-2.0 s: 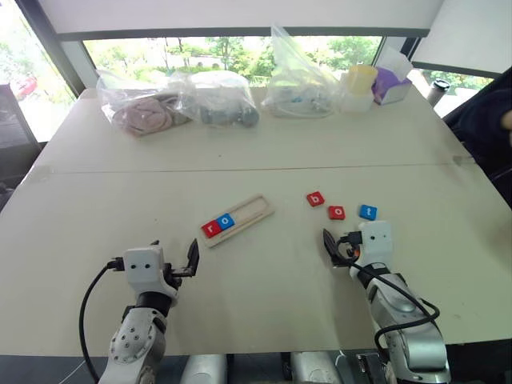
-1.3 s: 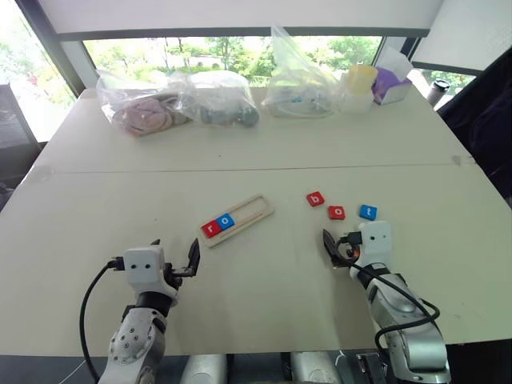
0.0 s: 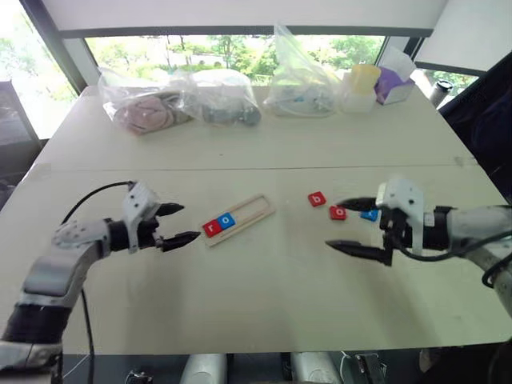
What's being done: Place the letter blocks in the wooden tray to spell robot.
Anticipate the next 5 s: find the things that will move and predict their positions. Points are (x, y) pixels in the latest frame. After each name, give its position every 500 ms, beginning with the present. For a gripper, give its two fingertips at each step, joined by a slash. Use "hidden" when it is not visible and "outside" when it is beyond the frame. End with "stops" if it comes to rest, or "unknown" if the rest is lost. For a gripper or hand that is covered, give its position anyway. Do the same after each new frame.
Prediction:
wooden tray: (237, 221) (237, 221) (237, 221) (237, 220) (248, 227) (277, 248) (286, 255) stops
red letter r block: (212, 229) (212, 229) (212, 229) (212, 228) (221, 233) (246, 248) (254, 252) stops
blue letter o block: (226, 222) (226, 222) (226, 222) (226, 221) (236, 227) (263, 246) (272, 252) stops
left gripper: (185, 207)/(202, 233) (209, 216)/(220, 245) (208, 215)/(221, 244) (209, 216)/(222, 243) (218, 222)/(229, 249) (246, 236)/(251, 267) (255, 240)/(257, 272) (256, 239)/(257, 275) (243, 233)/(248, 268) (221, 222)/(233, 256) (206, 214)/(224, 246)
right gripper: (325, 242)/(336, 204) (314, 239)/(326, 202) (312, 240)/(324, 202) (309, 239)/(322, 201) (311, 237)/(324, 199) (315, 234)/(329, 197) (319, 237)/(333, 200) (319, 237)/(334, 200) (313, 227)/(328, 196) (304, 211)/(319, 190) (298, 199)/(312, 186)

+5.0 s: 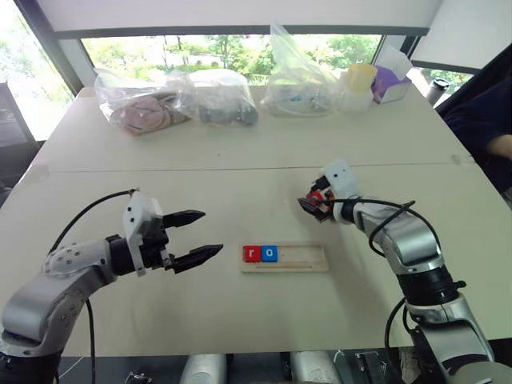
red letter b block: (316, 198) (315, 199) (337, 221) (362, 246) (361, 256) (361, 256) (361, 256) (330, 253) (292, 252) stops
left gripper: (206, 214)/(224, 246) (206, 212)/(225, 243) (215, 215)/(233, 246) (225, 216)/(241, 248) (224, 216)/(241, 247) (226, 220)/(243, 254) (226, 218)/(243, 252) (224, 219)/(242, 252) (222, 221)/(242, 253) (222, 219)/(242, 251) (222, 217)/(243, 248)
right gripper: (298, 199)/(312, 186) (304, 200)/(311, 188) (329, 222)/(336, 211) (350, 245)/(362, 232) (343, 248)/(364, 231) (367, 276)/(366, 239) (355, 271)/(355, 244) (326, 263)/(326, 245) (290, 262)/(286, 243) stops

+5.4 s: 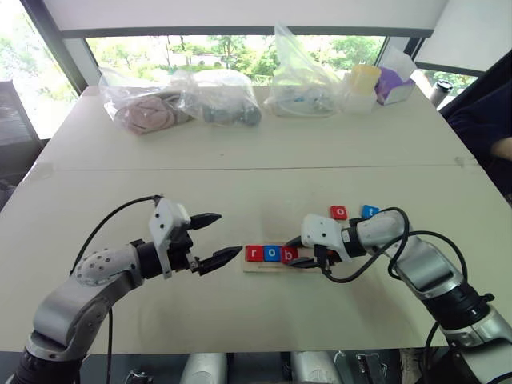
red letter o block: (337, 213) (337, 213) (337, 213) (342, 222) (350, 238) (358, 253) (358, 256) (359, 257) (359, 256) (348, 254) (313, 252)
right gripper: (286, 264)/(285, 245) (299, 244)/(304, 224) (317, 215)/(330, 201) (326, 221)/(338, 208) (337, 237)/(346, 224) (347, 253)/(354, 240) (352, 261)/(356, 242) (356, 270)/(357, 241) (357, 274)/(355, 241) (347, 264)/(344, 245) (311, 263)/(309, 243)

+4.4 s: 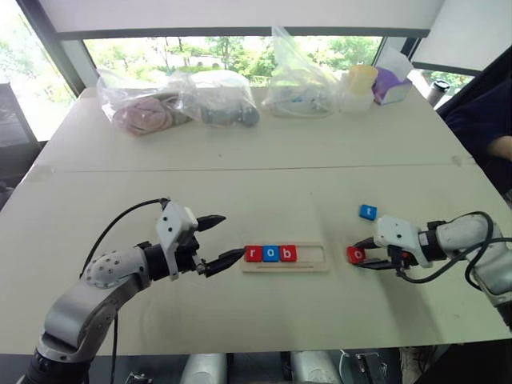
red letter o block: (356, 254) (314, 252) (309, 253) (308, 252) (307, 253) (306, 254) stops
blue letter t block: (368, 212) (368, 212) (368, 212) (368, 212) hidden hidden hidden (368, 212) (366, 214) (361, 236) (359, 252)
left gripper: (226, 218)/(246, 250) (226, 216)/(246, 248) (226, 216)/(246, 247) (226, 215)/(248, 247) (226, 215)/(248, 246) (227, 215)/(248, 246) (229, 214)/(251, 245) (231, 214)/(253, 244) stops
right gripper: (355, 265)/(353, 246) (312, 262)/(310, 243) (309, 263)/(306, 243) (307, 262)/(304, 243) (305, 255)/(304, 228) (307, 235)/(313, 203) (326, 226)/(334, 203) (344, 218)/(354, 204) (355, 218)/(362, 206) (352, 241)/(360, 227) (350, 247)/(367, 226)

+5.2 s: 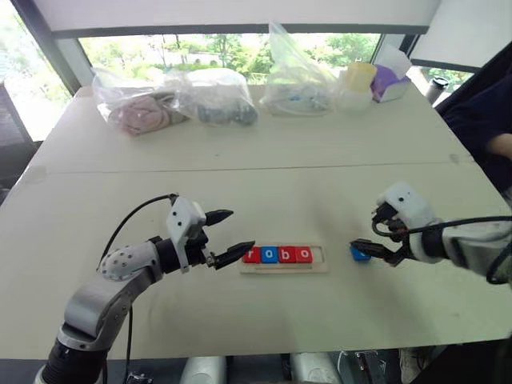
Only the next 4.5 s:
blue letter t block: (360, 253) (362, 252) (361, 252) (344, 252) (324, 254) (320, 252) (318, 253) stops
right gripper: (350, 242)/(372, 216) (370, 274)/(368, 238) (361, 263)/(358, 242) (345, 262)/(343, 244) (326, 263)/(323, 246) (322, 262)/(319, 243) (321, 263)/(318, 245) (318, 265)/(315, 246) (316, 270)/(311, 233) (318, 262)/(318, 226)

